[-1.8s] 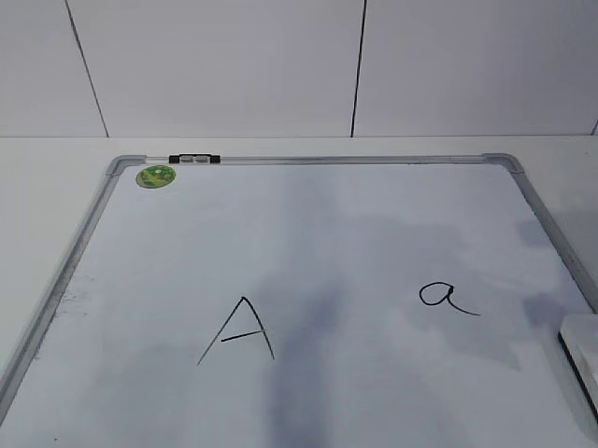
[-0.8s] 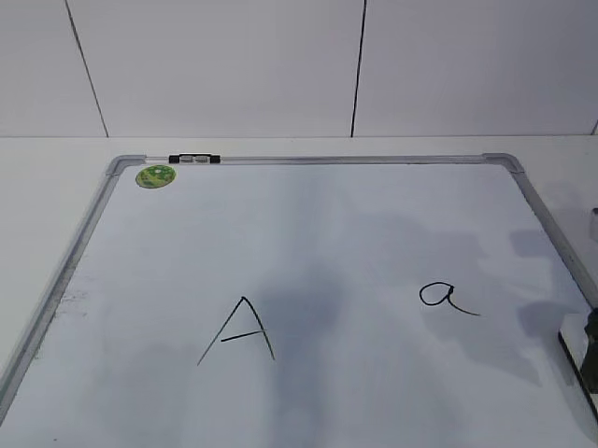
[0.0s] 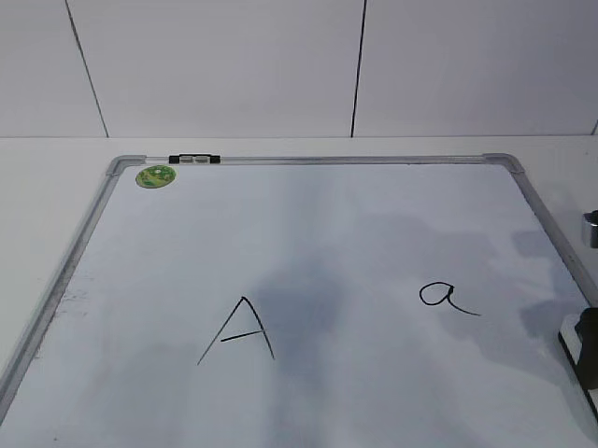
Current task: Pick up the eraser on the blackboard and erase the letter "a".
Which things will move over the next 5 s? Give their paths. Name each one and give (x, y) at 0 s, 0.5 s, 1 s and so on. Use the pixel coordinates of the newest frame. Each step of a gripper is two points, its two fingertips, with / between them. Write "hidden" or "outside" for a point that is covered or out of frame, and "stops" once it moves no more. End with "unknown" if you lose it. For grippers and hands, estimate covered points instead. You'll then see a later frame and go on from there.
white board eraser: (596, 368) (596, 368) (596, 368) (596, 368) (596, 354) (596, 342) hidden hidden hidden hidden hidden
right gripper: (584, 388)/(596, 382) (583, 392)/(596, 386) (582, 395)/(596, 389) (581, 395)/(596, 389) (578, 378)/(596, 373) outside outside outside outside outside outside

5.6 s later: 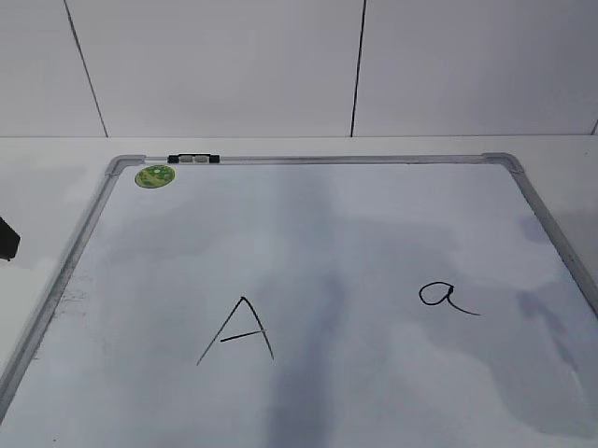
white board eraser: hidden hidden hidden hidden hidden (596, 335) (559, 319) (521, 302) (488, 290) (465, 295) (438, 306)
left gripper: (11, 259)/(0, 267) (39, 274)/(1, 279) (45, 294)/(14, 299) (50, 307)/(24, 313) (50, 312)/(30, 316) (49, 313)/(35, 315) stops
right gripper: outside outside outside outside outside outside outside outside (457, 299)/(521, 278) (434, 306)/(495, 282) (405, 319)/(466, 290)

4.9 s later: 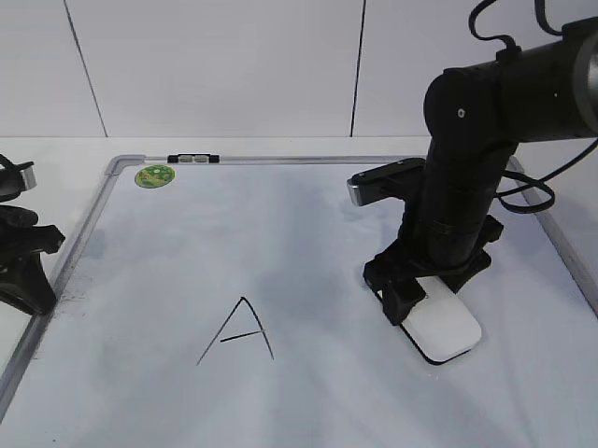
white board eraser: (428, 311) (472, 290) (479, 286) (431, 305) (416, 307) (468, 268) (503, 262) (538, 257) (552, 255) (549, 255) (546, 255)
right gripper: (394, 324)/(454, 294) (440, 302)/(503, 278) (448, 297)/(511, 274) (397, 317)/(458, 289) (384, 321)/(444, 290) (434, 278)/(499, 252) (470, 270)/(537, 251) (505, 263)/(573, 252) (518, 260)/(587, 252) (516, 260)/(584, 252) (515, 258)/(580, 251)

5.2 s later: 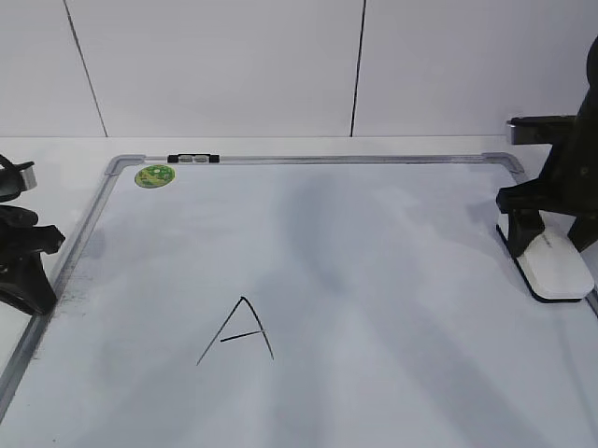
left gripper: (49, 313)/(35, 315) (49, 313)/(35, 315) (52, 282)/(15, 287) outside outside outside outside outside outside outside outside
right gripper: (515, 258)/(578, 251) (523, 180)/(586, 176) (548, 127)/(596, 121) outside outside outside outside outside outside outside outside

